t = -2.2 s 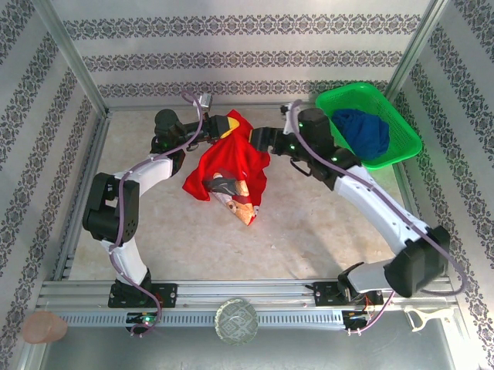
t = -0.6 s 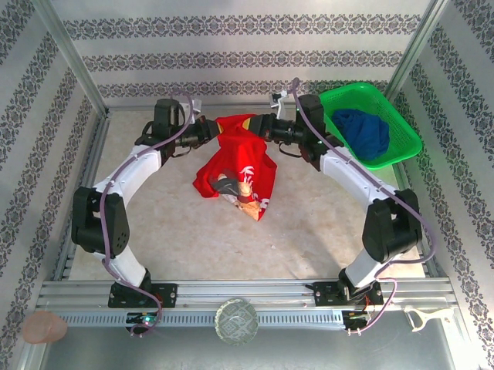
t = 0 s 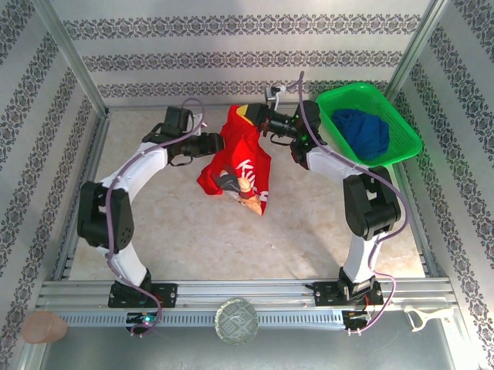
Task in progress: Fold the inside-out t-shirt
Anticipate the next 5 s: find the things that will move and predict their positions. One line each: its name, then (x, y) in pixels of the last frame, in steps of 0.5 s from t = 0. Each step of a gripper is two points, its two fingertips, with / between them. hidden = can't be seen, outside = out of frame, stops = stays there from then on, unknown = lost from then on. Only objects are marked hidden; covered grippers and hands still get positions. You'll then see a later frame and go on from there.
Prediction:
red t-shirt: (240, 163) (242, 151) (243, 151) (243, 152) (245, 150) (243, 144) (242, 142) (241, 146) (239, 150) (244, 148) (247, 147)
robot's left gripper: (214, 148)/(223, 145) (212, 118)/(219, 114) (232, 113)/(238, 111) (231, 111)/(237, 109) (240, 109)/(241, 109) (238, 83)/(238, 83) (239, 84)/(239, 84) (223, 50)/(223, 50) (227, 59)/(227, 59) (225, 84)/(227, 80) (239, 116)/(249, 113)
robot's right gripper: (239, 110)/(239, 111) (245, 107)/(245, 107) (245, 107)/(245, 108) (246, 110)/(246, 110) (251, 109)/(251, 116) (264, 123)/(273, 130) (246, 100)/(259, 101) (248, 56)/(248, 56) (269, 110)/(269, 111) (264, 78)/(264, 78) (261, 85)/(261, 85)

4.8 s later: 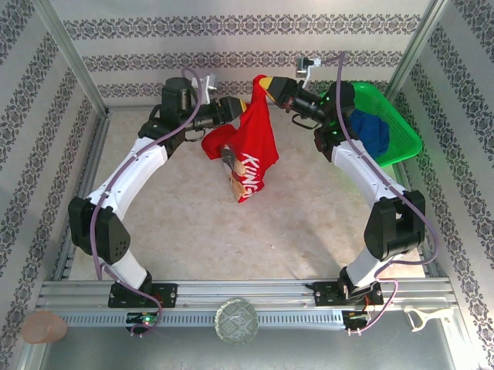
red t-shirt: (247, 146) (248, 149) (251, 150) (249, 127) (261, 119) (251, 150) (239, 170) (239, 170) (240, 168) (244, 160) (247, 163)
robot's left gripper: (237, 111)/(245, 107) (238, 115)/(249, 112) (246, 96)/(246, 96) (226, 77)/(226, 77) (221, 30)/(221, 29) (195, 76)/(199, 69) (201, 102)/(219, 88) (233, 196)/(258, 195) (243, 205)/(250, 205) (219, 133)/(219, 133) (211, 137)/(229, 136)
robot's right gripper: (262, 81)/(262, 81) (261, 87)/(261, 87) (273, 98)/(273, 99) (284, 100)/(284, 100) (308, 14)/(308, 14) (234, 60)/(237, 62) (265, 115)/(281, 122) (271, 177)/(287, 185) (275, 173)/(276, 174) (290, 131)/(290, 131) (294, 171)/(306, 182)

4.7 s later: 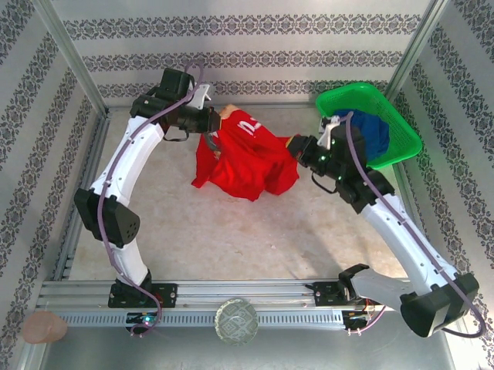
red t-shirt: (245, 156) (249, 168) (252, 179) (255, 188) (257, 186) (258, 185) (254, 183) (249, 178) (244, 172) (247, 168) (254, 167)
robot's left gripper: (217, 125)/(219, 125) (206, 150)/(228, 146) (243, 160)/(265, 160) (258, 185)/(278, 194) (259, 181)/(259, 182) (248, 161)/(248, 161) (247, 163)/(247, 163) (249, 166)/(249, 166) (232, 153)/(232, 153) (222, 136)/(222, 136) (214, 151)/(231, 149)
robot's right gripper: (289, 142)/(289, 142) (298, 164)/(312, 173) (294, 173)/(310, 179) (311, 175)/(323, 186) (304, 175)/(316, 185) (270, 158)/(288, 162) (264, 169)/(282, 170) (253, 164)/(270, 165) (249, 165)/(252, 165) (258, 136)/(258, 136) (265, 126)/(265, 126)

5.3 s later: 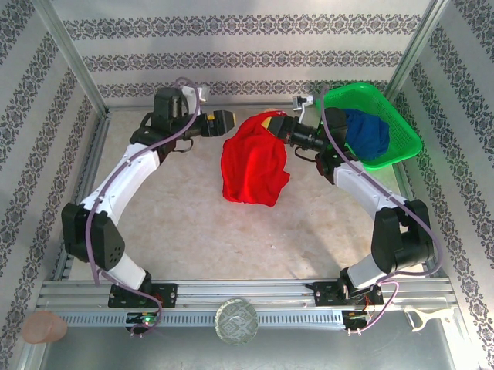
red t-shirt: (255, 161) (254, 159) (256, 162) (252, 164) (251, 164) (251, 164) (247, 164) (244, 164) (246, 161) (248, 163) (249, 166)
robot's left gripper: (216, 120)/(235, 119) (236, 122)/(254, 128) (253, 130)/(253, 130) (245, 122)/(245, 122) (245, 122)/(245, 122) (248, 124)/(248, 124) (253, 123)/(253, 123) (230, 119)/(231, 119) (230, 141)/(242, 135) (229, 126)/(239, 118) (256, 142)/(256, 142)
robot's right gripper: (262, 122)/(263, 123) (259, 119)/(259, 119) (260, 121)/(261, 123) (274, 133)/(289, 142) (245, 138)/(267, 143) (259, 132)/(276, 138) (243, 137)/(254, 141) (248, 125)/(248, 125) (254, 114)/(254, 114) (258, 122)/(258, 123) (259, 119)/(260, 123)

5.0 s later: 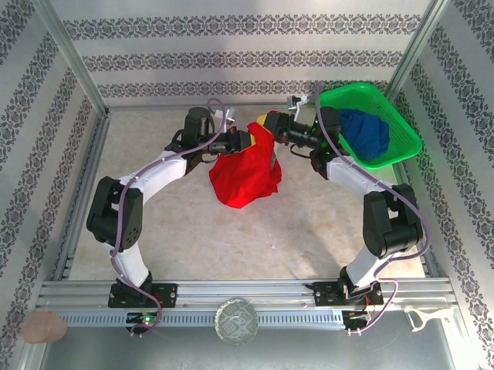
red t-shirt: (249, 166) (255, 153) (268, 140) (262, 152) (266, 152) (262, 138) (267, 158) (273, 171) (272, 181) stops
robot's left gripper: (256, 142)/(256, 142) (253, 152)/(253, 152) (237, 155)/(247, 152) (238, 124)/(249, 120) (258, 123)/(258, 123) (242, 78)/(242, 78) (238, 124)/(238, 124) (254, 156)/(254, 156) (261, 191)/(268, 189) (250, 162)/(268, 163) (242, 192)/(261, 194)
robot's right gripper: (259, 119)/(260, 123) (258, 119)/(258, 120) (271, 98)/(271, 98) (271, 103)/(271, 103) (275, 104)/(275, 104) (294, 102)/(294, 105) (299, 123)/(301, 128) (305, 141)/(314, 151) (317, 164)/(332, 176) (293, 178)/(312, 188) (281, 186)/(297, 194)

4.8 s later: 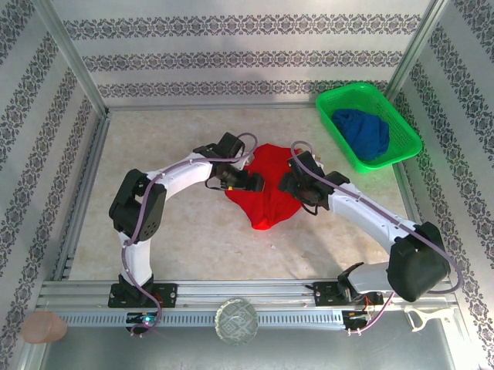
red t-shirt: (272, 183) (272, 183) (266, 173) (275, 163) (272, 165) (271, 164) (269, 163) (267, 162) (267, 161) (272, 159) (272, 160)
robot's left gripper: (241, 188)/(260, 190) (248, 194)/(257, 195) (238, 161)/(238, 161) (222, 161)/(239, 161) (246, 153)/(265, 157) (254, 144)/(254, 144) (262, 124)/(262, 123) (262, 123)/(262, 123) (262, 123)/(262, 123) (239, 120)/(241, 115) (250, 106)/(256, 106)
robot's right gripper: (285, 185)/(302, 193) (271, 190)/(286, 197) (283, 157)/(284, 158) (281, 122)/(281, 122) (272, 126)/(272, 127) (279, 136)/(280, 136) (271, 146)/(281, 153) (282, 132)/(293, 136) (268, 132)/(269, 132) (281, 109)/(281, 109) (276, 109)/(276, 109)

